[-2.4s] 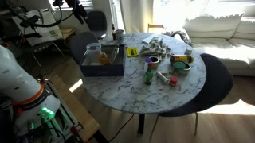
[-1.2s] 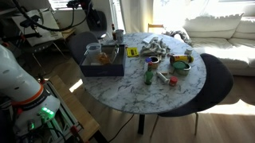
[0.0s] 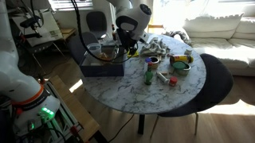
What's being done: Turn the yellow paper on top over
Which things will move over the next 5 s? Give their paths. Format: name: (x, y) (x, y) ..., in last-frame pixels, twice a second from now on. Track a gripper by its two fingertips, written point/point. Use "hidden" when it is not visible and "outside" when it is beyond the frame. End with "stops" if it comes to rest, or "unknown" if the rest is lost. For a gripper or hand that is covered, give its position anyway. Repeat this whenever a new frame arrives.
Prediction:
yellow paper with black back: (132, 52) (132, 52) (132, 52) (132, 52) (132, 52) (132, 51) (131, 51) (131, 49) (130, 44) (132, 42) (140, 44)
gripper: (129, 55)/(125, 45) (130, 54)/(127, 45) (136, 57)/(132, 48) (138, 59)/(134, 51) (140, 58)/(137, 50) (139, 57)/(136, 51) (137, 55)/(137, 53) (138, 51)/(138, 51) (138, 42)/(137, 42) (137, 37)/(137, 36) (147, 38)/(146, 38)

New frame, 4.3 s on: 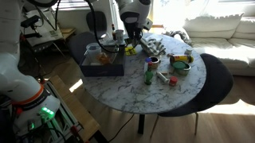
yellow paper with black back: (130, 41) (138, 43) (145, 46) (144, 49) (141, 50) (140, 50) (138, 51) (137, 54) (137, 56) (137, 58) (136, 59)
gripper: (136, 38)/(136, 38) (144, 37)/(144, 36) (153, 41)/(153, 41) (151, 47)/(150, 46) (146, 46)/(145, 46) (145, 46)/(145, 46) (144, 46)/(144, 46) (143, 47)/(143, 47) (141, 53)/(141, 53) (141, 50)/(140, 50) (140, 48)/(139, 46)

